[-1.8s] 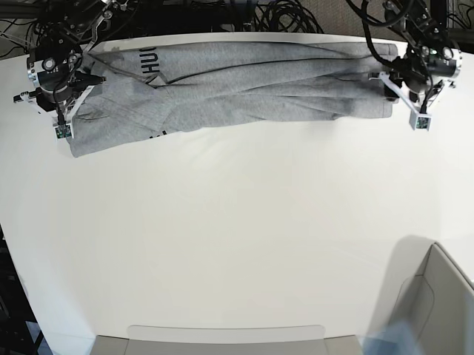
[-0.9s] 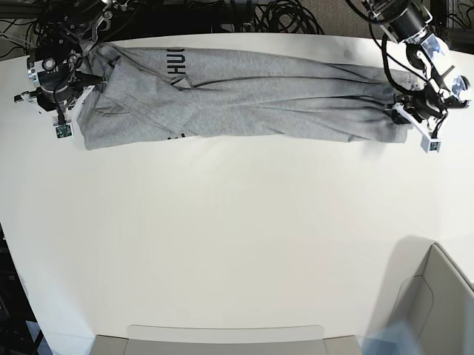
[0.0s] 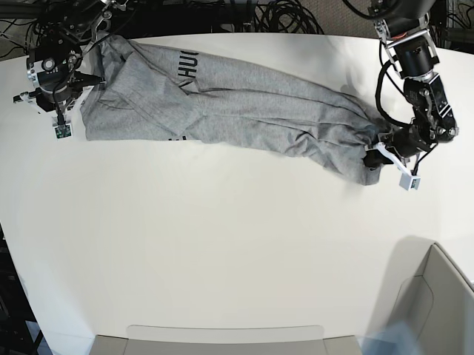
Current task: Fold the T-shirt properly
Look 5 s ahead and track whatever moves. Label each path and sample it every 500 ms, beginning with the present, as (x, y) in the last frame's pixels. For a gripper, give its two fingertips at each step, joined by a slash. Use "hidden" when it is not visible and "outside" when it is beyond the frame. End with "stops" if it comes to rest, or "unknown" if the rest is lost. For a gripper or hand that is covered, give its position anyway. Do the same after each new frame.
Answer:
grey printed T-shirt: (222, 105) (231, 107) (246, 107) (255, 106) (241, 104) (228, 102) stops
robot's left gripper: (345, 128)/(341, 128) (368, 127)/(365, 127) (402, 138)/(399, 138) (403, 144)/(399, 143) (358, 129)/(354, 127) (283, 120)/(280, 119) (278, 117)/(268, 112) (265, 112)/(259, 109) (313, 114)/(308, 113) (311, 115)/(307, 114) (309, 105)/(305, 104)
robot's right gripper: (67, 104)/(57, 106) (67, 105)/(57, 106) (67, 105)/(57, 106) (67, 107)/(58, 108) (67, 108)/(58, 109) (67, 108)/(58, 109) (67, 108)/(58, 109) (70, 110)/(60, 111) (81, 118)/(71, 119) (114, 126)/(104, 128) (119, 98)/(111, 98)

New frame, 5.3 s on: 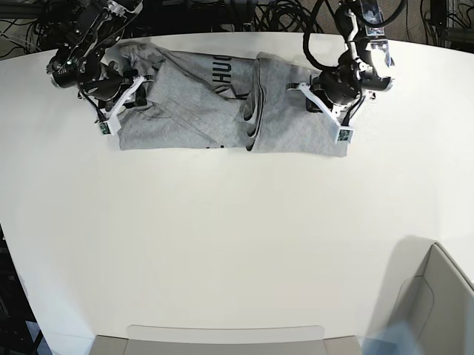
grey printed T-shirt: (227, 103) (254, 104) (247, 107) (231, 111) (227, 112) (227, 112) (227, 112) (232, 112) (236, 113) (228, 116) (234, 118)
robot's left gripper: (309, 102)/(304, 101) (312, 97)/(308, 96) (313, 92)/(309, 91) (315, 88)/(311, 87) (318, 88)/(313, 87) (311, 87)/(307, 86) (303, 85)/(299, 84) (303, 86)/(299, 84) (303, 85)/(299, 84) (303, 81)/(299, 79) (325, 81)/(320, 80)
robot's right gripper: (143, 97)/(135, 98) (181, 92)/(175, 93) (148, 112)/(147, 112) (118, 115)/(117, 115) (116, 107)/(102, 107) (132, 130)/(119, 131) (120, 105)/(108, 103) (157, 115)/(146, 115) (187, 108)/(185, 108) (120, 123)/(119, 123) (130, 146)/(128, 146)

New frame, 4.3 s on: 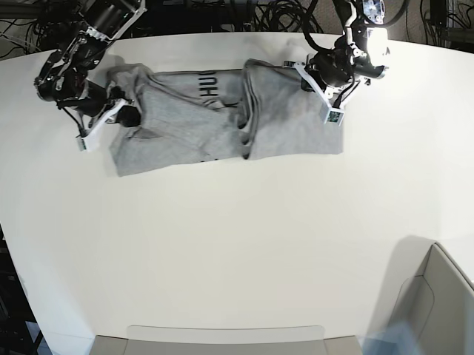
grey printed T-shirt: (225, 115) (232, 118) (238, 120) (255, 123) (262, 123) stops
robot's left gripper: (304, 81)/(300, 80) (310, 78)/(306, 76) (340, 83)/(335, 82) (344, 76)/(340, 75) (344, 77)/(340, 75) (344, 77)/(340, 76) (344, 77)/(340, 76) (345, 77)/(341, 76) (345, 73)/(340, 72) stops
robot's right gripper: (139, 120)/(137, 119) (110, 127)/(108, 127) (167, 146)/(165, 147) (280, 123)/(278, 125) (286, 135)/(284, 135) (271, 134)/(269, 134) (284, 136)/(279, 136) (317, 121)/(300, 126) (321, 120)/(304, 125) (337, 128)/(321, 136) (324, 117)/(306, 125)

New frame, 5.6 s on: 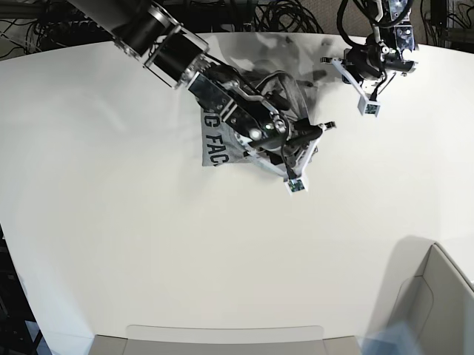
grey printed T-shirt: (259, 120) (260, 118) (260, 119) (262, 121) (267, 121) (267, 121) (267, 121) (268, 122) (271, 129) (278, 135) (286, 140)
robot's left gripper: (343, 73)/(339, 72) (343, 73)/(338, 72) (343, 72)/(338, 71) (341, 70)/(337, 69) (338, 71)/(333, 70) (336, 70)/(332, 69) (310, 110)/(306, 110) (254, 87)/(253, 87) (314, 97)/(314, 97) (329, 137)/(328, 137) (279, 95)/(279, 95)
robot's right gripper: (303, 151)/(294, 153) (327, 156)/(319, 158) (348, 122)/(341, 126) (309, 105)/(300, 107) (348, 103)/(342, 109) (341, 86)/(335, 93) (239, 109)/(230, 112) (214, 103)/(206, 106) (217, 104)/(209, 106) (222, 134)/(214, 138) (214, 135)/(206, 138)

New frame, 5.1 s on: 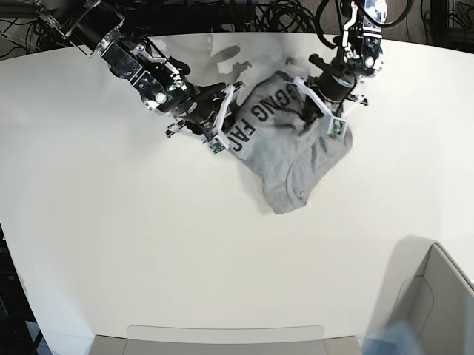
grey printed T-shirt: (288, 141) (289, 151) (290, 155) (287, 163) (396, 160) (393, 152) stops
robot's left gripper: (293, 107)/(293, 107) (325, 171)/(325, 171) (265, 163)/(265, 163) (269, 142)/(269, 142) (375, 140)/(374, 140) (370, 146)/(369, 146) (372, 130)/(372, 130) (373, 61)/(373, 61) (375, 13)/(374, 13) outside outside
robot's right gripper: (225, 124)/(218, 128) (251, 94)/(244, 99) (169, 117)/(161, 119) (162, 109)/(153, 110) (164, 110)/(156, 111) (175, 116)/(167, 118) (176, 108)/(175, 108) (186, 40)/(186, 40) outside outside outside

